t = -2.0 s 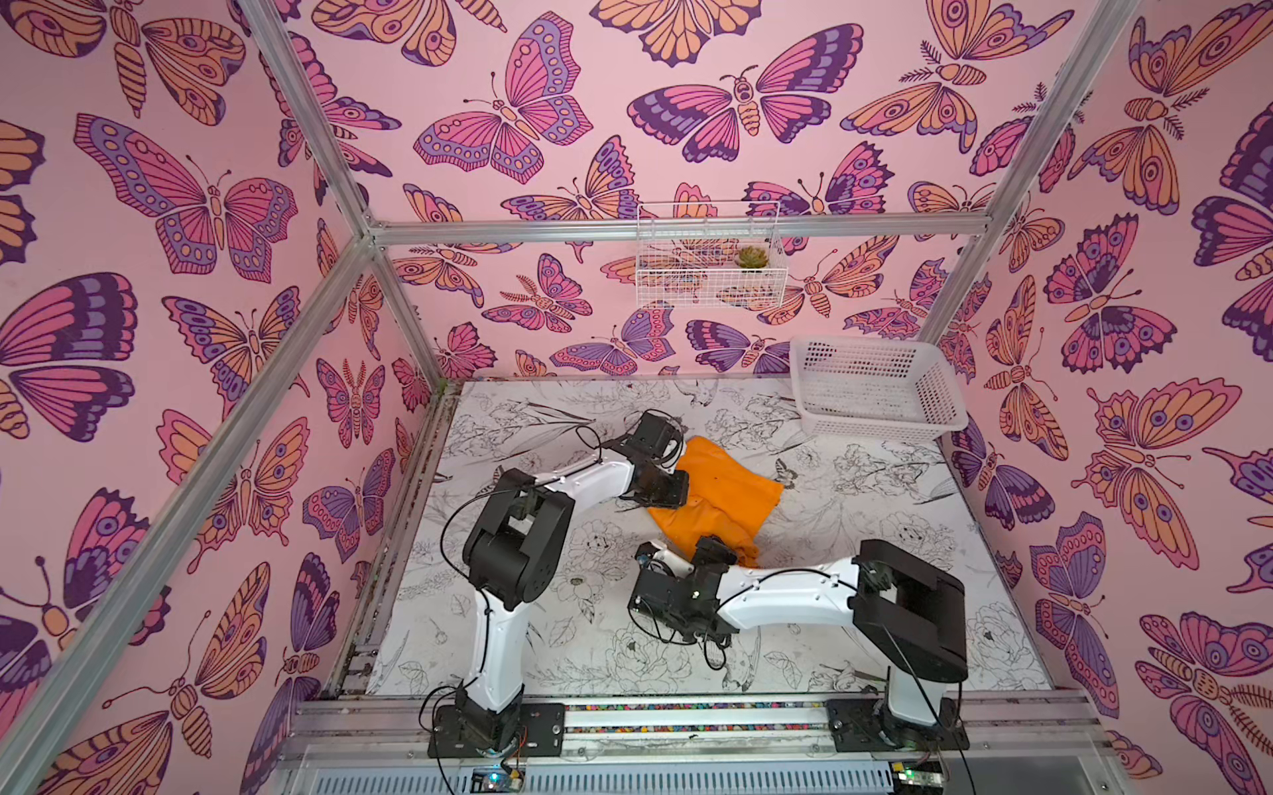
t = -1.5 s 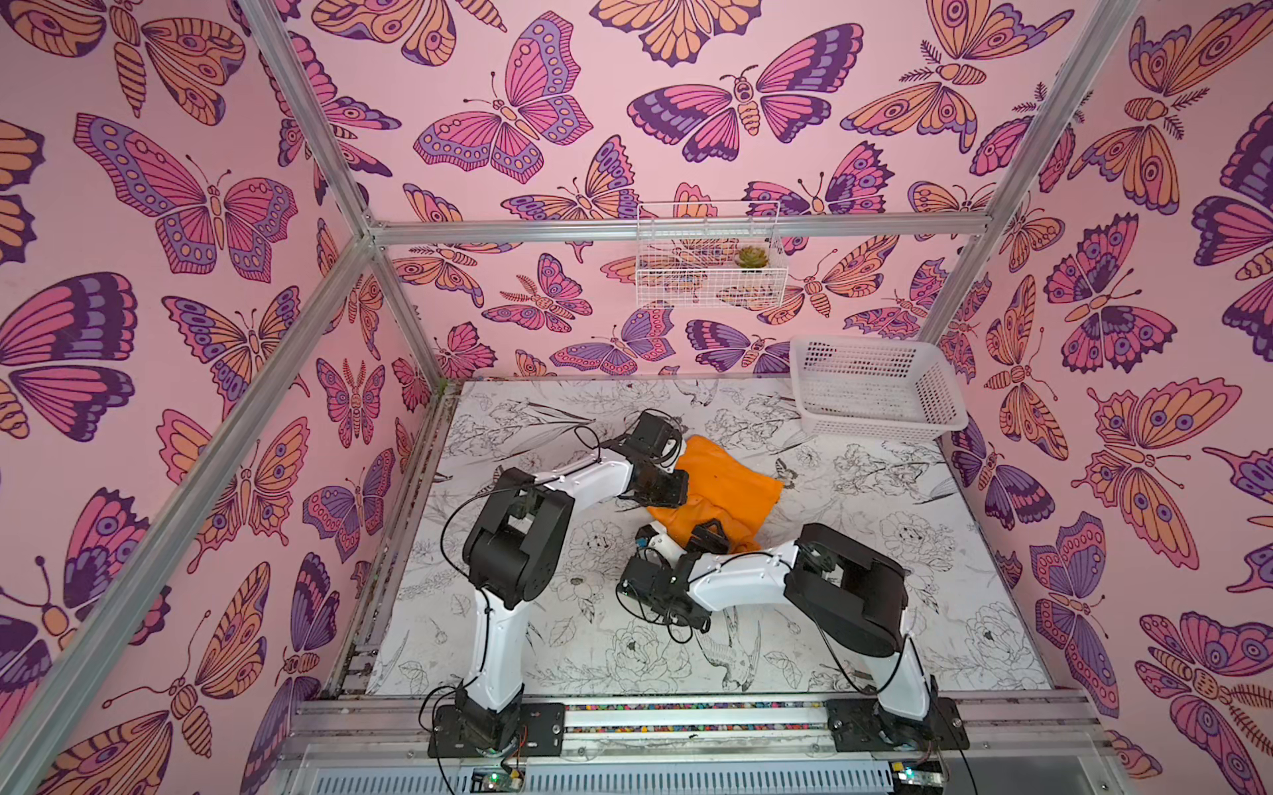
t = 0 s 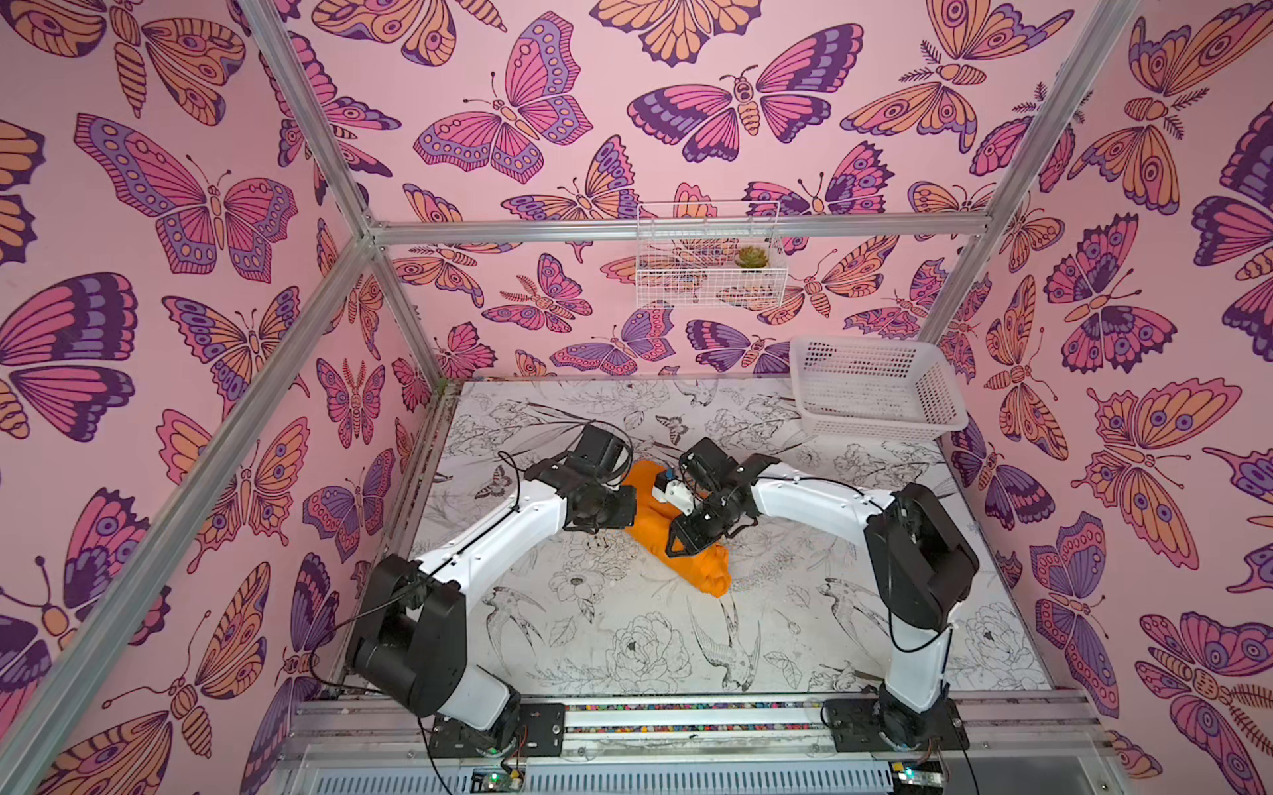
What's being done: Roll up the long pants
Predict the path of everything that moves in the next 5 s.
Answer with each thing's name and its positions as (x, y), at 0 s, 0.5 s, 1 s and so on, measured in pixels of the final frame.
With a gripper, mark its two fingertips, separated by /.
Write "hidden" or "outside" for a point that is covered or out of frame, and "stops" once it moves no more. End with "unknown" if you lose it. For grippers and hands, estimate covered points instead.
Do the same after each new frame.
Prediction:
orange long pants: (676, 527) (680, 513) (678, 512) (678, 511) (686, 507) (697, 503) (698, 503) (695, 499) (686, 491) stops
robot's left gripper: (623, 515)/(628, 515) (627, 512)/(632, 512) (646, 483)/(650, 483) (660, 480)/(663, 481) (668, 476)/(671, 476) (677, 471)/(679, 471) stops
robot's right gripper: (668, 553)/(678, 547) (669, 522)/(676, 526) (669, 519)/(675, 524) (674, 514)/(681, 520) (684, 505)/(697, 510) (718, 491)/(737, 488) (704, 506)/(719, 499) (702, 507)/(724, 496) (674, 544)/(695, 512) (672, 534)/(691, 500) (680, 529)/(696, 492)

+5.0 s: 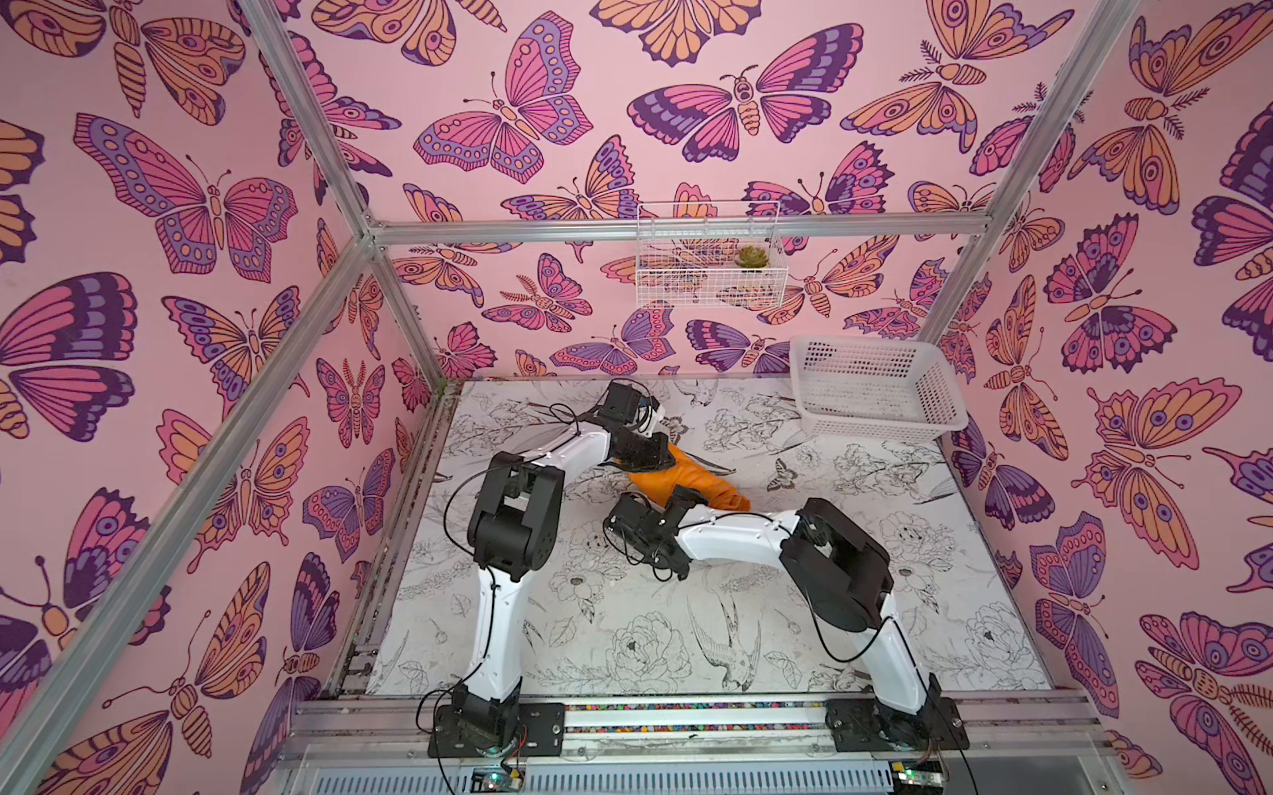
orange long pants: (688, 485) (688, 484) (692, 481) (707, 472) (727, 460) (754, 442) (829, 385) (837, 356) (830, 358) (823, 383) (820, 392)
robot's left gripper: (672, 466)/(674, 466) (672, 467)/(674, 467) (671, 467)/(674, 467) (670, 463)/(671, 463) (633, 468)/(634, 467) (622, 496)/(624, 496) (629, 506)/(632, 506) (646, 520)/(648, 519) (657, 526)/(659, 525) stops
robot's right gripper: (680, 529)/(696, 492) (683, 523)/(701, 484) (679, 512)/(695, 473) (688, 493)/(693, 480) (706, 487)/(716, 471) (753, 463)/(770, 452) (827, 403)/(848, 402) (830, 367)/(850, 371) (826, 364)/(845, 367) (827, 395)/(846, 398) (819, 401)/(844, 404)

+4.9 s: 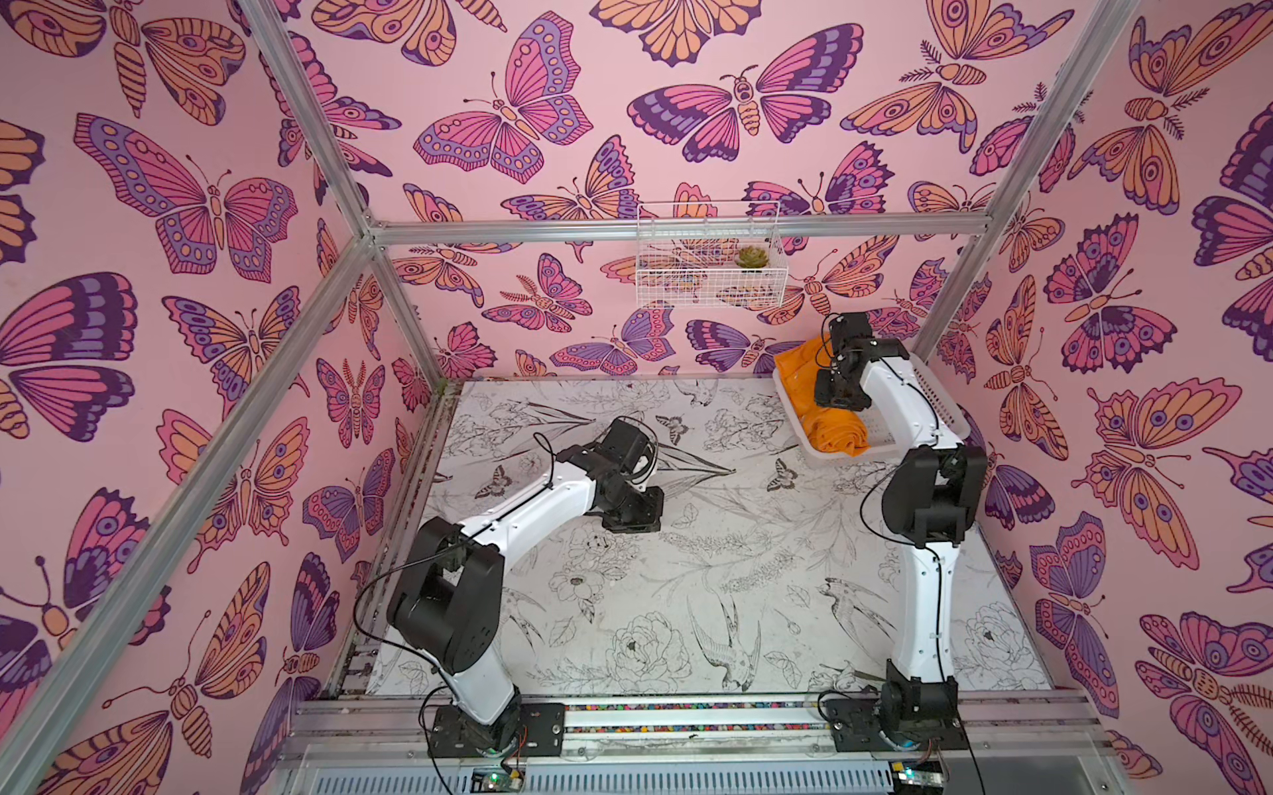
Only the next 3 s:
robot's left gripper: (658, 527)/(660, 527) (655, 520)/(657, 520) (569, 464)/(583, 461) (502, 495)/(519, 491) (484, 501)/(530, 492) (492, 492)/(537, 485) (493, 492)/(538, 484)
robot's right gripper: (822, 401)/(842, 403) (826, 379)/(867, 387) (831, 445)/(881, 456) (828, 494)/(878, 500) (831, 478)/(880, 484) stops

